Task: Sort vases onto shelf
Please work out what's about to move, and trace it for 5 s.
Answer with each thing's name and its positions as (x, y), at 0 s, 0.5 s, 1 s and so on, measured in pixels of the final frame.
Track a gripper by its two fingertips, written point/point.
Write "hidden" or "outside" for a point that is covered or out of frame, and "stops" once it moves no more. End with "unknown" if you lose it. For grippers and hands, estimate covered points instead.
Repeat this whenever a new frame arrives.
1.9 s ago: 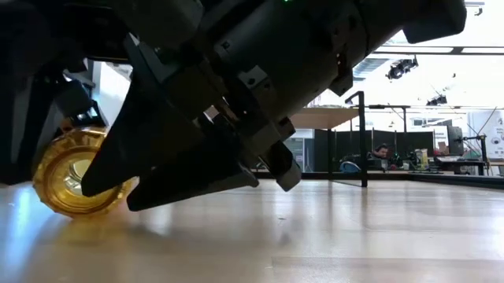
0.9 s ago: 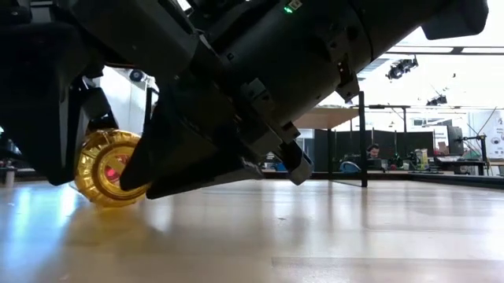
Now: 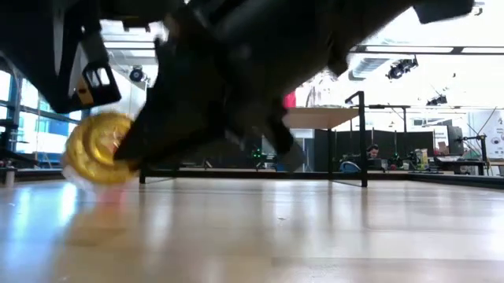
yellow ribbed glass vase: (103, 149) (148, 96) (191, 45) (219, 27) (247, 10) (289, 33) (294, 70) (286, 109) (274, 127) (276, 133) (281, 138)
robot's left gripper: (52, 92)/(41, 76) (26, 25)/(12, 5) outside outside outside outside outside outside outside outside outside
robot's right gripper: (129, 156)/(129, 156) (183, 77)/(183, 77) (236, 11)/(236, 11) outside outside outside (328, 18)/(328, 18) (320, 57)/(320, 57) (308, 73)/(308, 73) (304, 79)/(307, 85) (297, 79)/(303, 91)

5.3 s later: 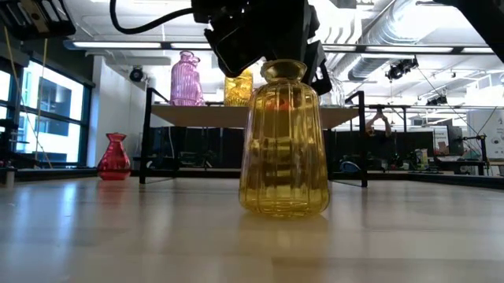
robot's left gripper: outside outside outside outside (90, 42)/(83, 35) (123, 50)/(119, 45) (144, 43)/(142, 37) (145, 45)/(145, 39) (145, 45)/(146, 38) (185, 8)/(185, 0) outside
robot's right gripper: (299, 74)/(304, 86) (293, 61)/(298, 75) (278, 29)/(283, 42) outside outside outside (439, 9)/(434, 17) (446, 54)/(440, 61) (452, 59)/(445, 65) stops

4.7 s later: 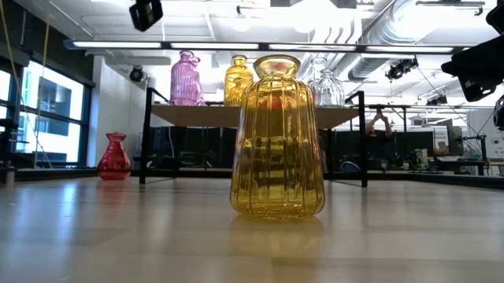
robot's left gripper: outside outside outside outside (214, 38)/(206, 14) (235, 76)/(224, 26) (274, 81)/(265, 29) (282, 79)/(276, 29) (283, 85)/(276, 37) (280, 86)/(275, 55) (278, 82)/(274, 60)

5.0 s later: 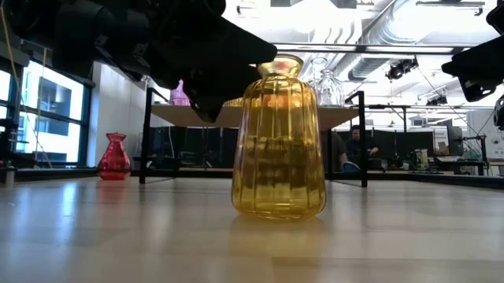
yellow ribbed glass vase: (279, 138) (296, 138) (301, 139) (301, 139) (301, 139) (303, 137) (294, 136) (276, 135) (261, 114) (260, 61) (251, 73)
robot's left gripper: (278, 82)/(274, 60) (276, 84)/(272, 67) (280, 94)/(275, 56) (304, 74)/(304, 23) (320, 102)/(323, 56) (320, 107)/(322, 70) (323, 94)/(324, 63) (320, 92)/(320, 65) (287, 74)/(283, 53) (276, 28)/(280, 11) (257, 53)/(265, 47)

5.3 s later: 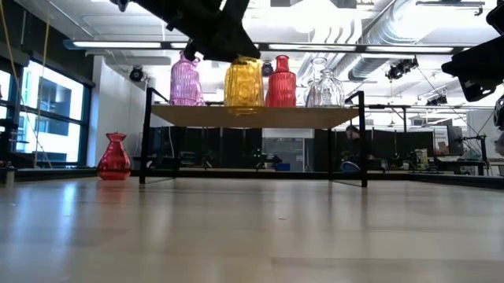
yellow ribbed glass vase: (245, 83) (242, 74) (235, 77) stops
robot's left gripper: (249, 61)/(258, 57) (243, 53)/(252, 48) (238, 57)/(248, 54) (239, 61)/(248, 58) (239, 63)/(248, 60) (237, 65)/(248, 61) (236, 67)/(250, 62) (234, 68)/(251, 62) (234, 67)/(251, 62) (233, 67)/(251, 61) (231, 61)/(249, 55)

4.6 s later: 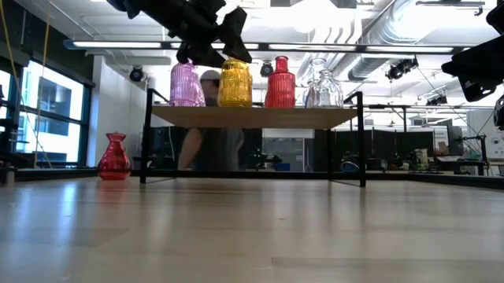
robot's left gripper: (232, 67)/(251, 61) (231, 61)/(249, 54) (237, 43)/(255, 36) outside outside outside outside outside outside outside outside
robot's right gripper: (453, 59)/(445, 65) (453, 59)/(445, 65) (453, 59)/(445, 65) (453, 59)/(445, 65) (453, 59)/(445, 65) (453, 59)/(445, 65) (452, 60)/(444, 64) outside/(442, 7) outside outside outside

